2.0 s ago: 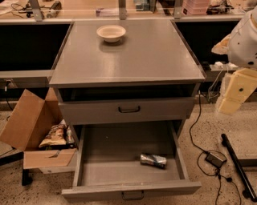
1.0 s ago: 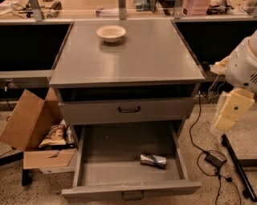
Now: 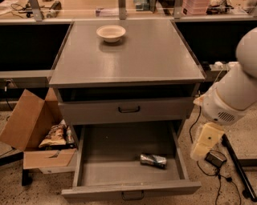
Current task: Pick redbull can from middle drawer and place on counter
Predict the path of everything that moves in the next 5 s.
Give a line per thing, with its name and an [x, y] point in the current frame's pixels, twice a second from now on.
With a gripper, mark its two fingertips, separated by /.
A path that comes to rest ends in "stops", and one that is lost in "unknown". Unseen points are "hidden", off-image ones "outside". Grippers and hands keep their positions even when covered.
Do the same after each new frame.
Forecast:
robot gripper: [194, 158]/[193, 102] [177, 167]/[177, 116] [165, 172]/[166, 125] [162, 176]/[163, 133] [159, 181]/[161, 141] [158, 180]/[161, 142] [157, 177]/[160, 142] [157, 176]/[160, 143] [156, 177]/[159, 145] [156, 171]/[158, 152] [155, 166]/[157, 153]

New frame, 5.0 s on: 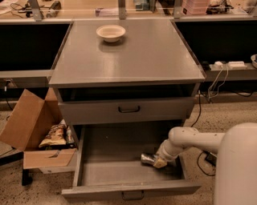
silver and blue Red Bull can: [154, 160] [152, 156] [153, 148] [153, 149] [153, 139] [154, 127] [153, 116] [151, 100] [152, 72] [158, 57] [162, 53]
robot gripper: [155, 166]/[157, 153] [155, 162]/[155, 150] [157, 155]/[156, 142] [156, 157]/[155, 143] [156, 147]/[155, 132] [156, 135]/[155, 119] [155, 125]/[155, 108] [154, 110]/[153, 92] [155, 82]/[155, 65] [159, 67]/[161, 52] [162, 62]/[166, 48]

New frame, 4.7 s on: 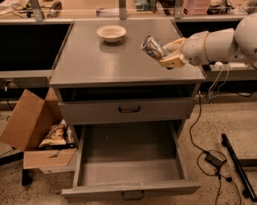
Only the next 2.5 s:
silver and blue Red Bull can: [159, 52] [164, 53] [168, 54] [172, 56] [173, 59] [174, 61]
robot gripper: [160, 62]/[163, 48] [164, 62]/[167, 49] [167, 61]/[171, 49] [169, 62]/[175, 49] [168, 65]/[178, 47] [167, 68]/[180, 45]

